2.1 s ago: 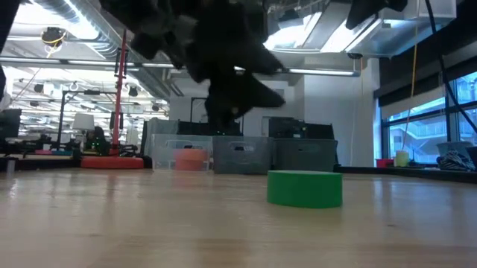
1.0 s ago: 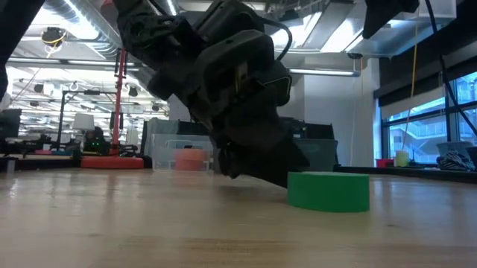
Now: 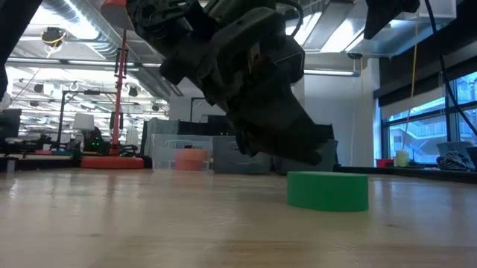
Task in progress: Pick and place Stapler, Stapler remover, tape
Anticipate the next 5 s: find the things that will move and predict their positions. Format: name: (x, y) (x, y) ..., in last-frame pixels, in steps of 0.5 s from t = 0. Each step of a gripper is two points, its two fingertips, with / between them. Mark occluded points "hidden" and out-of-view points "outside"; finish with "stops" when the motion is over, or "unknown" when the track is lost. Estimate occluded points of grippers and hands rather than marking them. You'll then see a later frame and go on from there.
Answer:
green tape roll: (328, 191) (328, 191) (298, 159) (258, 114) (203, 107) (192, 130) (190, 148) hidden hidden hidden hidden
robot's left gripper: (315, 157)/(319, 143) (310, 171)/(313, 161) (311, 198)/(312, 193) (262, 112)/(262, 111) (206, 103)/(207, 103) (193, 129)/(194, 129) (208, 144)/(209, 143) (187, 138)/(193, 133) (156, 57)/(154, 35) (80, 92)/(94, 63) outside/(16, 102)

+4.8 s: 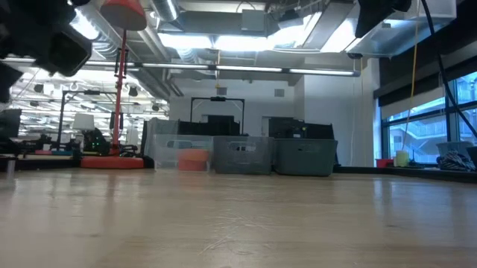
robot's left gripper: (2, 95)/(36, 60) outside outside outside outside outside outside outside outside outside outside

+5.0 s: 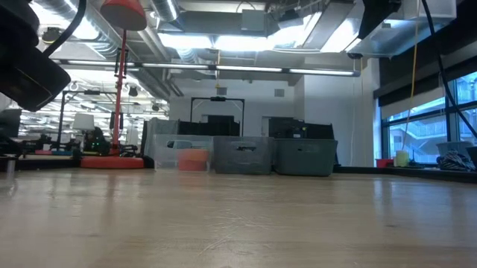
pink staple remover: hidden hidden hidden (63, 143) (241, 64) (276, 27) (275, 2) hidden hidden hidden hidden
robot's left gripper: outside outside outside (32, 136)/(32, 135) (268, 56)/(268, 56) (263, 21)/(263, 21) (273, 1)/(273, 1) outside outside outside outside
robot's right gripper: (360, 39)/(361, 40) (360, 39)/(361, 40) (360, 39)/(361, 40) (361, 39)/(361, 39) (344, 7)/(344, 8) outside outside outside outside outside outside

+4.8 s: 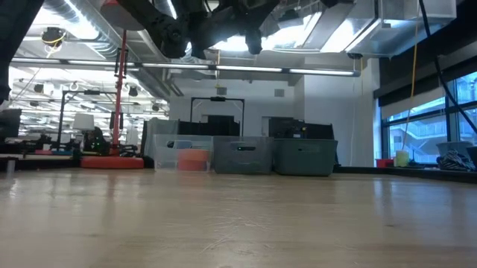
pink staple remover: hidden hidden hidden hidden hidden (306, 76) (297, 91) (289, 107) (288, 119) hidden hidden
robot's left gripper: outside outside outside outside (287, 1)/outside outside (212, 1)/outside stops
robot's right gripper: outside outside outside outside (334, 31)/(335, 33) (306, 73)/(307, 74) (294, 96)/(294, 97) (291, 105)/(292, 106) (287, 114)/(288, 115) (296, 142)/(297, 143) (294, 136)/(300, 142)

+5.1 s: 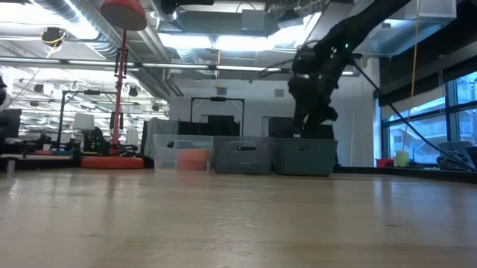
robot's left gripper: (212, 3)/outside (212, 3)/outside (212, 3)/outside (212, 3)/outside (212, 3)/outside (212, 3)/outside outside outside (129, 44)/(122, 36) (128, 66)/(121, 58) (128, 66)/(121, 59)
robot's right gripper: (293, 128)/(302, 135) (317, 87)/(328, 95) (336, 55)/(336, 55) (381, 61)/(380, 61) (383, 58)/(382, 60) stops

